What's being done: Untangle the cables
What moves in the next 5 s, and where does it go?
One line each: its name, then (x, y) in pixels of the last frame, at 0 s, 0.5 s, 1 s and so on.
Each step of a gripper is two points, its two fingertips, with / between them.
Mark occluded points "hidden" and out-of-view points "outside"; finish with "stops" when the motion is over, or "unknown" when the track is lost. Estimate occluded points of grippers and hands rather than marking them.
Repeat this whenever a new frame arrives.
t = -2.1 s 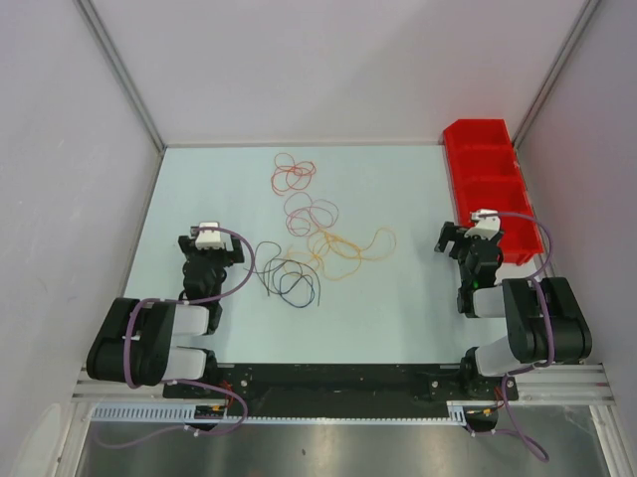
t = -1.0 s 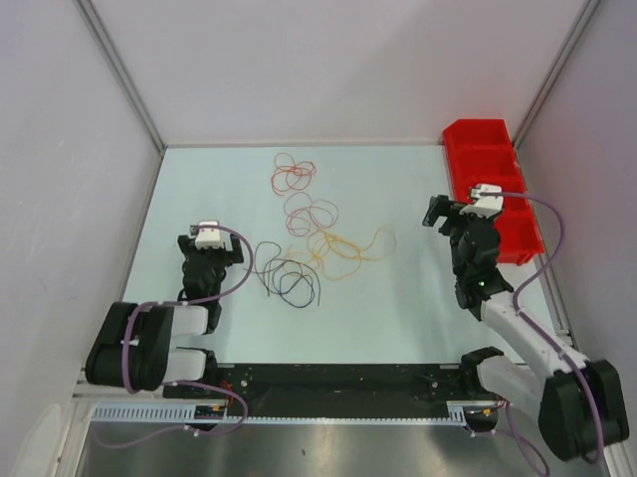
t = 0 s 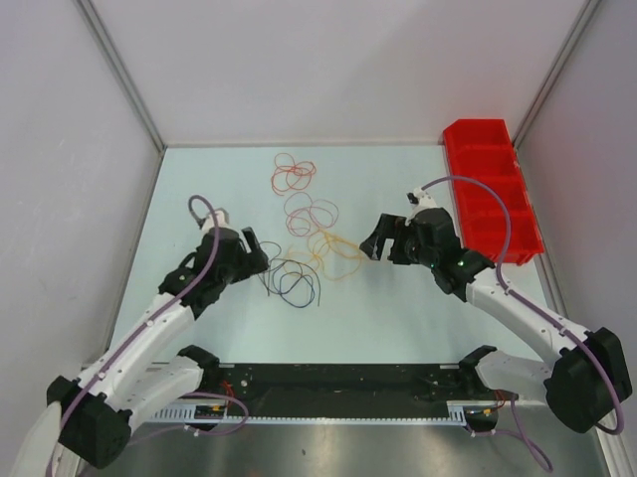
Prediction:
black cable: (283, 273) (284, 273) (287, 275) (290, 278) (315, 281) (327, 283) (326, 284) (335, 261) (361, 200) (410, 135) (456, 87)
robot's left gripper: (234, 268)/(264, 256) (254, 281)/(270, 279) (272, 166)/(272, 166) (323, 236)/(323, 236) (341, 268)/(341, 268) (350, 274)/(350, 274) (351, 278)/(351, 278) (320, 247)/(346, 263) (242, 236)/(280, 246) (235, 264)/(271, 272) (235, 264)/(271, 271)
robot's right gripper: (362, 246)/(390, 248) (368, 253)/(398, 256) (370, 250)/(400, 253) (394, 231)/(422, 236) (369, 250)/(391, 253) (357, 258)/(372, 251) (355, 263)/(361, 259) (360, 232)/(360, 232) (392, 133)/(392, 133) (443, 51)/(443, 51) (490, 21)/(490, 21)

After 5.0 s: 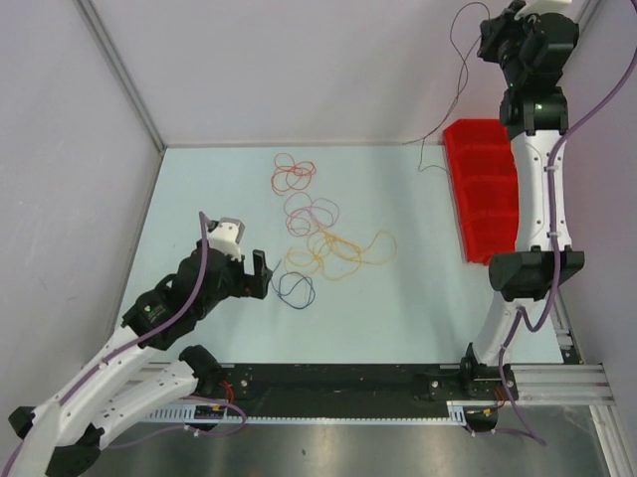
black cable: (453, 89) (487, 58) (506, 53) (500, 69) (513, 94) (518, 114) (508, 133) (499, 148) (491, 161) (490, 162) (491, 154)
robot's right gripper: (487, 23)/(487, 23) outside outside outside (542, 70)/(542, 70) (549, 82)/(549, 82) (532, 106)/(532, 106) (529, 124)/(529, 124) (498, 143)/(498, 143) (491, 141)/(491, 141) (519, 102)/(519, 102)

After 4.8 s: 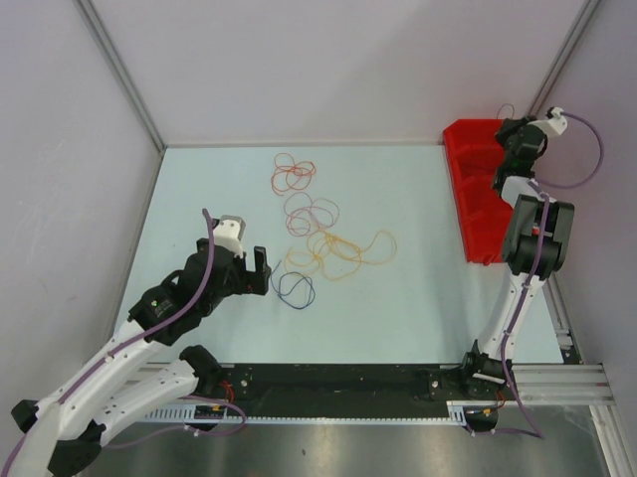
black cable: (491, 152) (492, 157) (490, 162) (487, 167) (484, 173) (485, 174) (489, 173) (499, 164) (492, 163) (488, 167) (488, 175)
robot's right gripper: (508, 121)/(508, 121) (505, 137)/(505, 137) (510, 136)/(510, 136) (492, 177)/(492, 177) (480, 181)/(480, 181) (492, 175)/(492, 175) (519, 144)/(519, 144) (519, 96)/(519, 96) (522, 122)/(522, 122) (492, 128)/(492, 128) (514, 152)/(514, 152)

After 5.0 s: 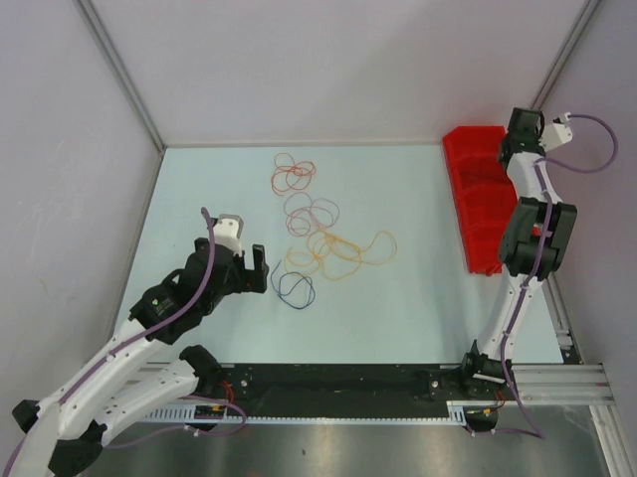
blue cable: (294, 287) (294, 287) (294, 287) (294, 287) (294, 287) (294, 287) (294, 287) (312, 271) (324, 238) (342, 240) (363, 263)
robot's left gripper: (229, 262)/(266, 267) (228, 262)/(265, 266) (226, 261)/(263, 265) (227, 262)/(264, 266) (237, 265)/(272, 264) (252, 264)/(282, 261) (286, 283)/(313, 283) (312, 284)/(312, 284) (328, 205)/(328, 205) (348, 224)/(348, 224) (372, 249)/(372, 249)
robot's right gripper: (514, 152)/(514, 152) (489, 163)/(489, 163) (493, 137)/(501, 157) (489, 111)/(507, 140) (434, 180)/(464, 198) (406, 206)/(436, 216) (406, 219)/(436, 227) (406, 222)/(436, 230) (397, 212)/(419, 216) (393, 222)/(404, 212) (388, 228)/(393, 211)

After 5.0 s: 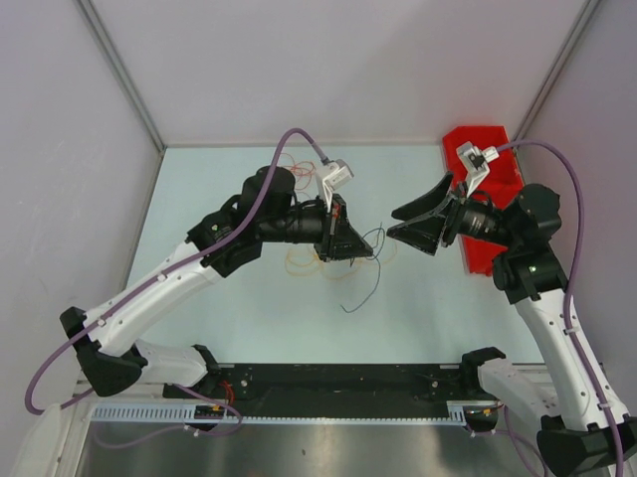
blue cable: (364, 264) (364, 273) (370, 264) (410, 211) (464, 168) (509, 198) (513, 219) (506, 241) (501, 244) stops
robot's left gripper: (372, 251)/(372, 251) (375, 262)/(375, 262) (361, 247)/(378, 268) (267, 267)/(300, 279) (252, 281)/(286, 291) (255, 278)/(288, 288) (253, 276)/(286, 286) (251, 274)/(284, 284) stops
robot's right gripper: (388, 229)/(392, 212) (380, 250)/(379, 236) (377, 230)/(377, 230) (417, 144)/(417, 144) (474, 117)/(474, 117) (546, 153)/(546, 153) (549, 184)/(549, 184) (538, 199)/(538, 199) (528, 208)/(528, 208) (519, 225)/(519, 225) (513, 218)/(527, 236)

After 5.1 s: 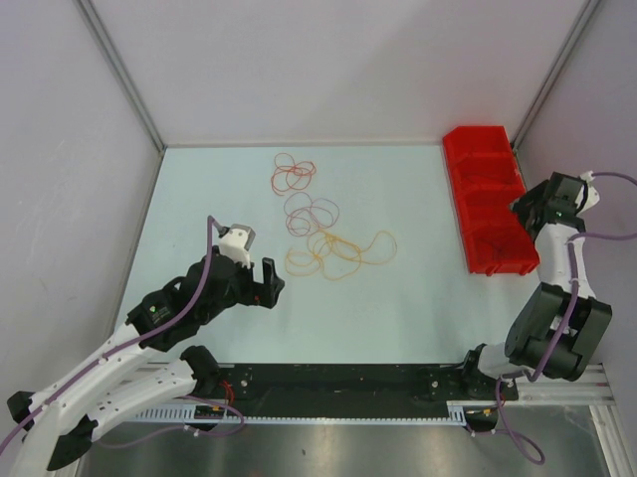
yellow cable: (323, 254) (323, 254) (323, 254) (323, 254) (323, 254) (323, 254) (351, 175) (333, 237) (341, 279) (342, 301) (342, 303)
yellow cable: (354, 249) (354, 249) (354, 249) (354, 249) (354, 249) (354, 249) (371, 217) (375, 213) stops
robot's left gripper: (248, 273)/(282, 281) (261, 273)/(295, 281) (310, 253)/(339, 256) (333, 248)/(353, 250) (336, 247)/(342, 248) (336, 245)/(336, 245) (352, 122)/(352, 122) (345, 202)/(345, 202) (339, 236)/(339, 236) (323, 309)/(323, 309) (346, 297)/(362, 303)
robot's right gripper: (516, 210)/(533, 230) (487, 183)/(510, 204) (432, 207)/(459, 220) (434, 210)/(462, 223) (431, 216)/(460, 227) (431, 217)/(459, 228) (430, 209)/(456, 221) (427, 197)/(448, 206) (391, 215)/(410, 226) (377, 241)/(401, 251) (390, 243)/(415, 254)

